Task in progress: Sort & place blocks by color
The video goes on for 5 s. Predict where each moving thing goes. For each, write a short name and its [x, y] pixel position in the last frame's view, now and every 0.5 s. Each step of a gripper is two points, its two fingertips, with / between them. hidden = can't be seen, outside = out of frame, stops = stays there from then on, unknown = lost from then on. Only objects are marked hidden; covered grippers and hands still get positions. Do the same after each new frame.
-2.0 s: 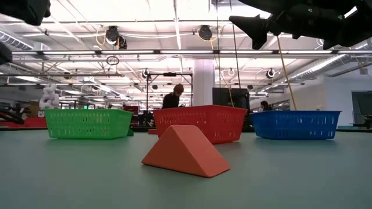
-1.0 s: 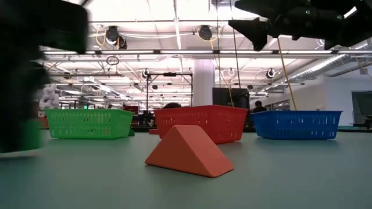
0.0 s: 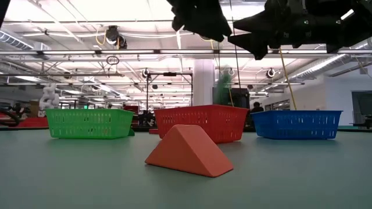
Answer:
green triangular block: [223, 87] hidden hidden hidden hidden hidden hidden [209, 99] [235, 57] [256, 64] hidden
robot's left gripper: [222, 39]/[229, 34] [212, 51]/[212, 51] [200, 74]/[206, 65] [205, 118]/[218, 115] [216, 118]/[227, 116] [216, 128]/[228, 127] [215, 140]/[227, 142] [222, 101]/[227, 99] [242, 57]/[247, 54] [259, 60]/[265, 56] [263, 75]/[278, 66]
robot's right gripper: [233, 26]/[228, 39] [233, 31]/[229, 47] [232, 27]/[229, 44] [233, 28]/[229, 45] [233, 31]/[229, 47] [233, 32]/[229, 48] [233, 33]/[230, 48] [233, 33]/[229, 48] [237, 18]/[233, 34] outside/[252, 14] outside/[252, 18]

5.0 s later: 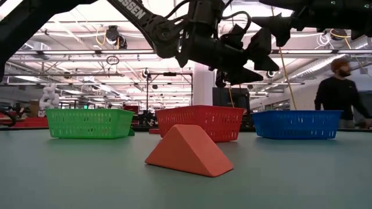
robot's left gripper: [263, 75]/[278, 66] [230, 63]/[246, 54] [165, 52]/[169, 44] [180, 49]/[186, 36] [155, 73]/[161, 73] [150, 83]/[157, 80] [161, 53]/[167, 50] [161, 50]/[166, 49] [164, 39]/[169, 38] [164, 34]/[169, 31] [168, 31]/[171, 27]
robot's right gripper: outside/[252, 18] [258, 7]/[252, 24] [265, 1]/[254, 21] [245, 14]/[239, 32] [234, 28]/[230, 44] [230, 35]/[227, 48] [277, 33]/[282, 51] outside outside outside outside

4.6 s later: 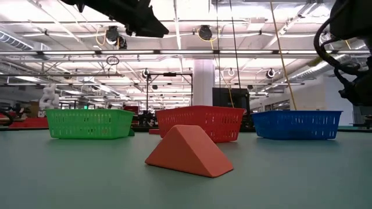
red rectangular block: hidden hidden [248, 33] [229, 23] [210, 13] [205, 13] [194, 19] [165, 37] [133, 57] hidden hidden
robot's left gripper: [164, 35]/[169, 32] [171, 25]/[173, 19] [174, 13]/[174, 4] [189, 22]/[189, 8] [192, 18]/[194, 4] [196, 21]/[200, 8] [203, 28]/[207, 15] [193, 30]/[195, 24] [131, 74]/[135, 73] [104, 94]/[112, 94] [98, 95]/[111, 88]
robot's right gripper: outside [340, 76]/[344, 89] [235, 16]/[235, 22] outside/[209, 4] [207, 1]/[205, 7] [206, 2]/[205, 9] [193, 5]/[191, 12] [192, 4]/[190, 17] [193, 3]/[190, 16] [193, 2]/[191, 15] [193, 7]/[192, 19]

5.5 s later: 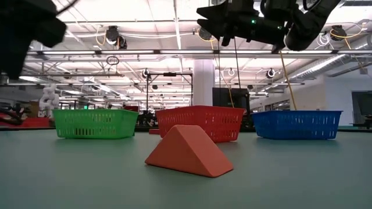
flat red block: hidden hidden hidden hidden [55, 77] [102, 84] hidden hidden hidden hidden hidden
robot's left gripper: outside/[14, 80] outside outside outside [25, 92]/[32, 92] [107, 82]/[113, 82] [105, 97]/[120, 98] [127, 73]/[143, 69] [142, 68]/[151, 64] [154, 57]/[161, 53] [152, 63]/[158, 60]
robot's right gripper: [199, 13]/[200, 22] [204, 12]/[206, 21] [205, 9]/[207, 18] [205, 9]/[206, 18] [206, 8]/[207, 17] [205, 10]/[207, 19] [204, 12]/[206, 21] [197, 49]/[203, 53] [217, 92]/[223, 91] [220, 116]/[225, 114] [218, 128]/[225, 127]

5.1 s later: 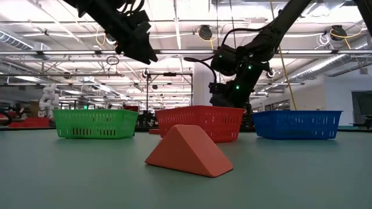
red cube block: hidden hidden hidden [169, 57] [127, 71] [124, 89] hidden hidden hidden hidden hidden
robot's left gripper: [151, 63]/[158, 61] [148, 67]/[154, 65] [143, 70]/[150, 68] [138, 68]/[145, 67] [120, 52]/[129, 50] [120, 55]/[129, 53] [117, 67]/[127, 66] [124, 77]/[133, 75] [133, 105]/[139, 106] [130, 110]/[137, 110] [132, 117]/[135, 117]
robot's right gripper: [219, 127]/[224, 126] [216, 120]/[219, 119] [179, 58]/[181, 61] [164, 50]/[166, 54] [125, 63]/[127, 68] [121, 79]/[126, 85] [121, 76]/[131, 85] [148, 35]/[154, 45] [178, 28]/[186, 33] [207, 14]/[214, 22] [221, 11]/[227, 21]

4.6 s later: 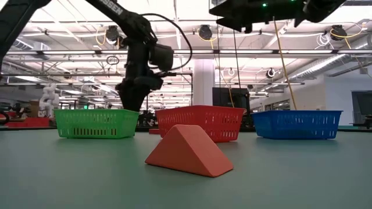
small dark green block: [128, 131] [128, 131] [128, 131] [128, 131] hidden hidden [177, 95] [229, 69] [255, 76] hidden hidden
robot's left gripper: [128, 115]/[135, 115] [131, 118]/[133, 119] [127, 125]/[129, 127] [128, 133]/[131, 136] [127, 134]/[129, 135] [152, 111]/[153, 111] [178, 98]/[179, 95] [231, 66]/[235, 62] [259, 78]/[263, 73] [252, 86]/[264, 74] [200, 90]/[208, 86]
robot's right gripper: [211, 13]/[218, 22] [222, 10]/[227, 20] [222, 9]/[227, 19] [222, 10]/[228, 20] [222, 10]/[228, 20] [224, 18]/[233, 23] [230, 26]/[240, 29] [244, 24]/[255, 29] [249, 26]/[260, 31] stops

